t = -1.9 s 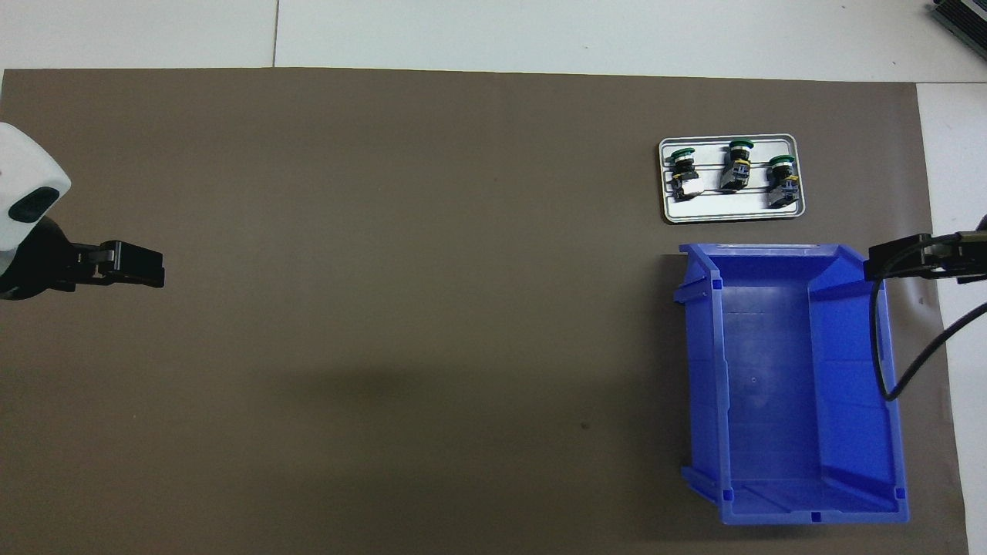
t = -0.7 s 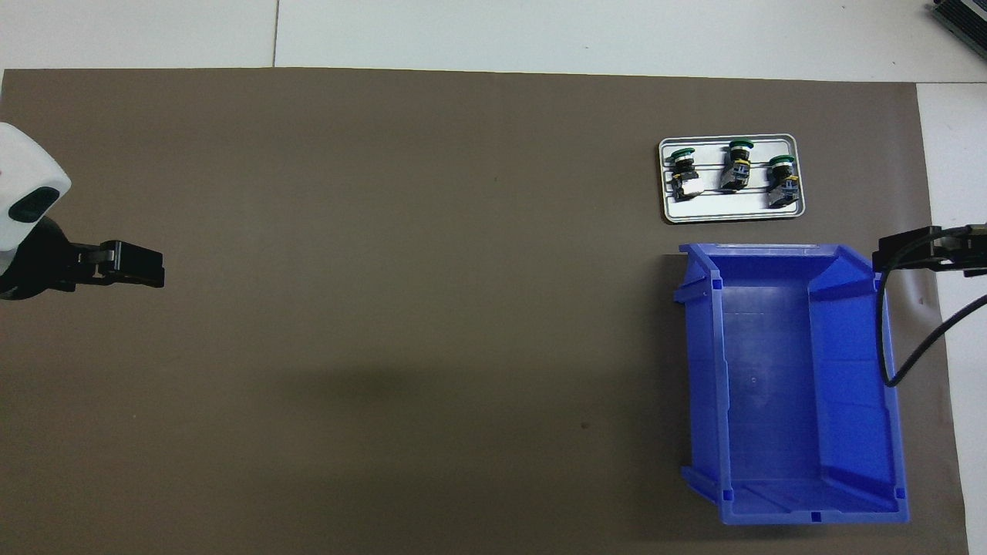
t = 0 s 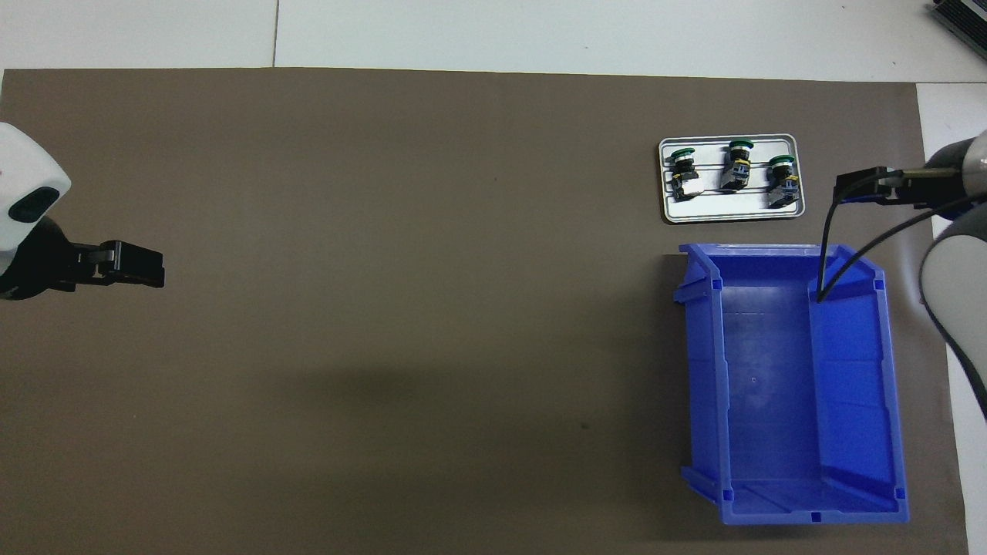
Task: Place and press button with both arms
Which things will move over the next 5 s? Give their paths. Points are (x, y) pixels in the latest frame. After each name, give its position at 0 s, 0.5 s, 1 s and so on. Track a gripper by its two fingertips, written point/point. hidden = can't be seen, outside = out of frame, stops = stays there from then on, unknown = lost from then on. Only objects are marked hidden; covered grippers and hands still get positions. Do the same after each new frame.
green-capped push button: (739, 165) (739, 165) hidden hidden hidden (753, 139) hidden hidden (458, 281) (453, 287) hidden
robot's right gripper: (916, 199)/(839, 195) (801, 150)/(745, 141) (774, 154)/(723, 140) (761, 171)/(719, 159) (751, 168)/(733, 163) (763, 141)/(747, 128) (636, 183)/(625, 163) (488, 263)/(484, 243) (457, 286)/(455, 267) (452, 298)/(448, 269) (536, 249)/(512, 190)

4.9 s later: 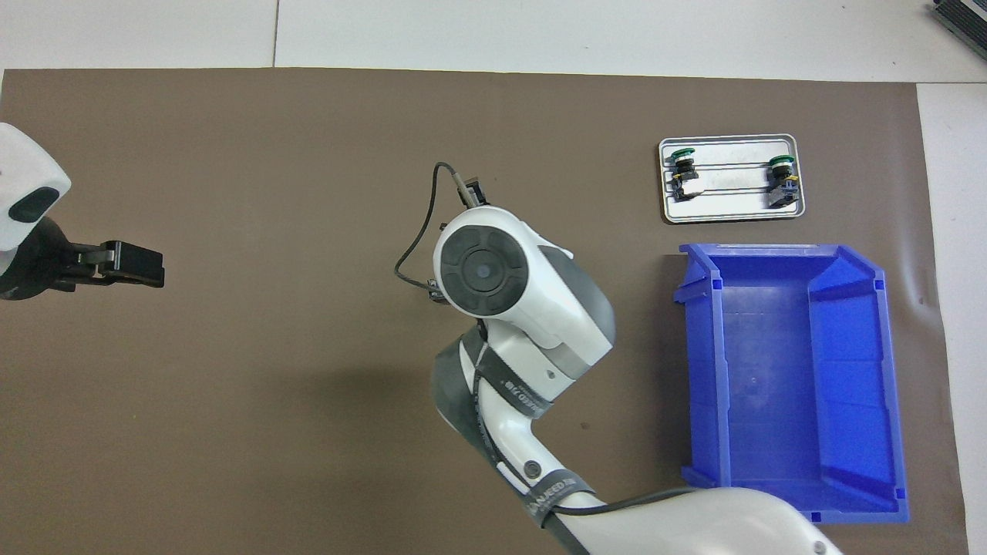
robot's left gripper: (154, 276)/(70, 280) (184, 279)/(100, 279) (295, 286)/(219, 260) (401, 311)/(349, 257) (478, 322)/(445, 266) (488, 321)/(466, 267) (485, 316)/(467, 264) (488, 313)/(470, 262) (487, 316)/(469, 266) (485, 316)/(470, 274) (484, 306)/(474, 278)
robot's right gripper: (505, 258)/(483, 201) (672, 249)/(623, 199) (809, 301)/(737, 275) (926, 322)/(852, 304) outside/(935, 293) outside/(912, 271) outside/(902, 271) outside/(904, 271) (984, 281)/(897, 269) stops

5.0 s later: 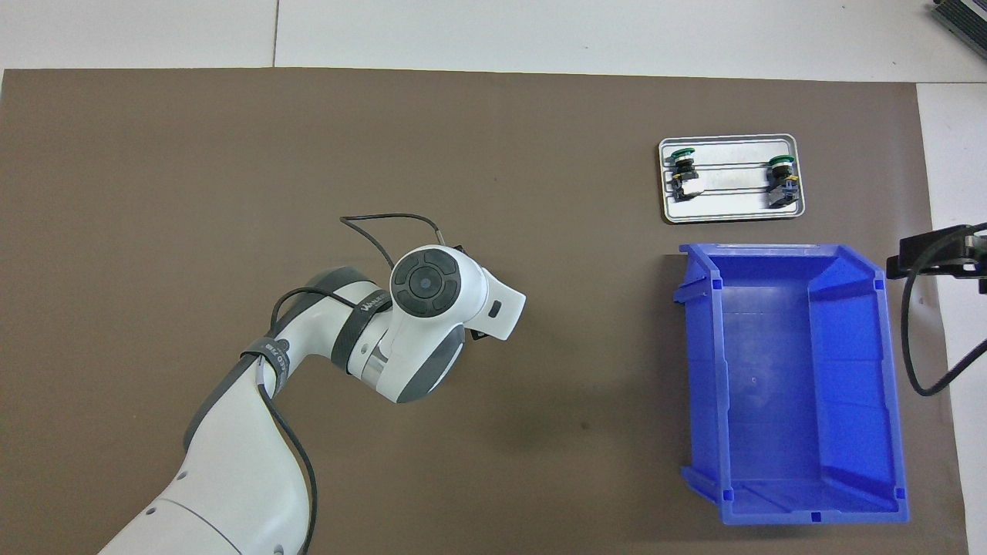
green-capped push button: hidden hidden hidden hidden (451, 242) (441, 262) (424, 283) (408, 301) (405, 319) stops
robot's left gripper: (485, 307)/(474, 277) (482, 296)/(474, 274) (483, 283)/(474, 261) (480, 249)/(467, 230) (472, 247)/(461, 228) (453, 266)/(443, 246) (440, 287)/(431, 267) (421, 309)/(413, 289) (422, 323)/(414, 302) stops
robot's right gripper: (981, 283)/(895, 269) (976, 282)/(890, 269) (976, 282)/(890, 269) (976, 282)/(890, 269) (976, 282)/(890, 269) (972, 268)/(887, 261) (971, 263)/(887, 258) (967, 268)/(882, 264) (968, 259)/(884, 254) stops

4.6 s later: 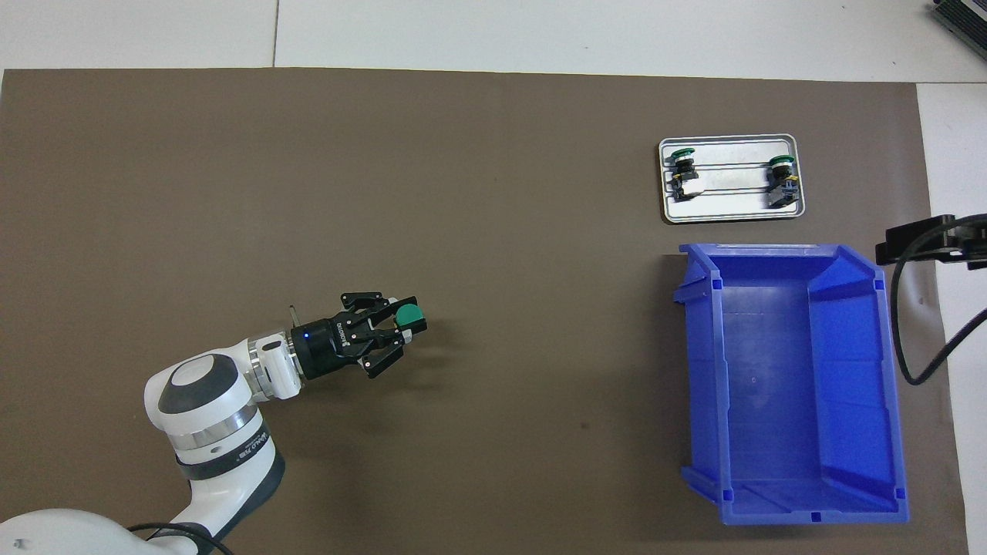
robot's left gripper: (424, 318)/(416, 299) (424, 318)/(415, 299) (424, 319)/(415, 301) (423, 320)/(414, 302) (422, 320)/(413, 302) (420, 322)/(408, 299) (408, 304)/(394, 279) (417, 240)/(394, 222) (457, 218)/(432, 204) (489, 198)/(468, 197) (487, 185)/(472, 199)

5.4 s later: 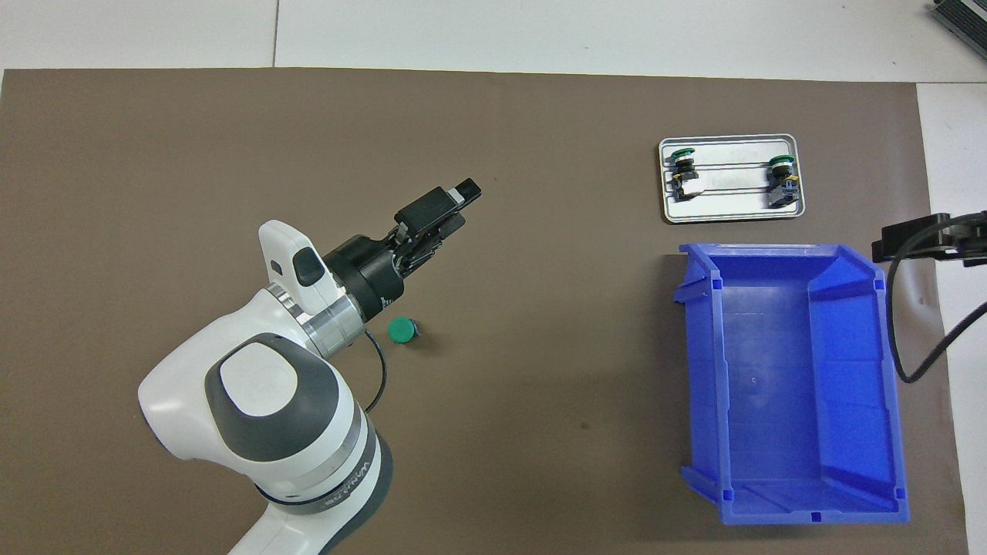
robot's left gripper: (472, 181)/(458, 209) (449, 170)/(444, 218) (397, 158)/(402, 213) (384, 125)/(374, 176) (416, 130)/(373, 155) (387, 100)/(371, 152) (362, 85)/(358, 146) (412, 109)/(363, 138) (414, 209)/(345, 203) (376, 292)/(307, 282) (352, 326)/(279, 322)

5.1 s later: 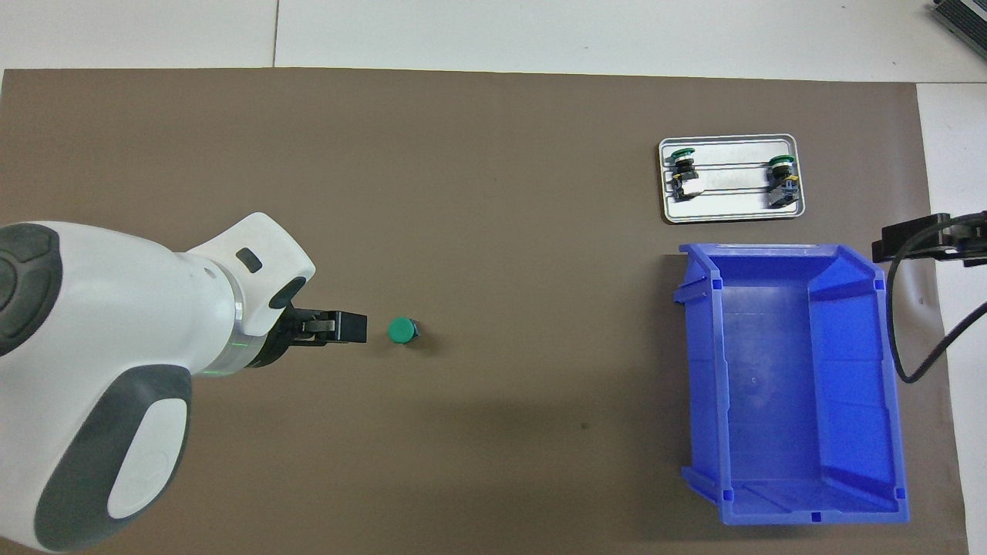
robot's left gripper: (353, 329)/(279, 330) (380, 343)/(347, 347) (406, 313)/(405, 313) (395, 313)/(395, 313) (399, 312)/(398, 312) (395, 307)/(395, 307) (395, 307)/(395, 307) (377, 295)/(377, 295) (306, 252)/(265, 258) (204, 255)/(132, 264) (191, 262)/(112, 272)
robot's right gripper: (965, 256)/(880, 253) (965, 256)/(880, 253) (965, 256)/(880, 253) (965, 256)/(880, 253) (965, 256)/(880, 253) (965, 256)/(880, 253) (965, 256)/(880, 253) (965, 256)/(880, 253) (965, 256)/(880, 253) (887, 257)/(804, 255) (615, 270)/(548, 249)

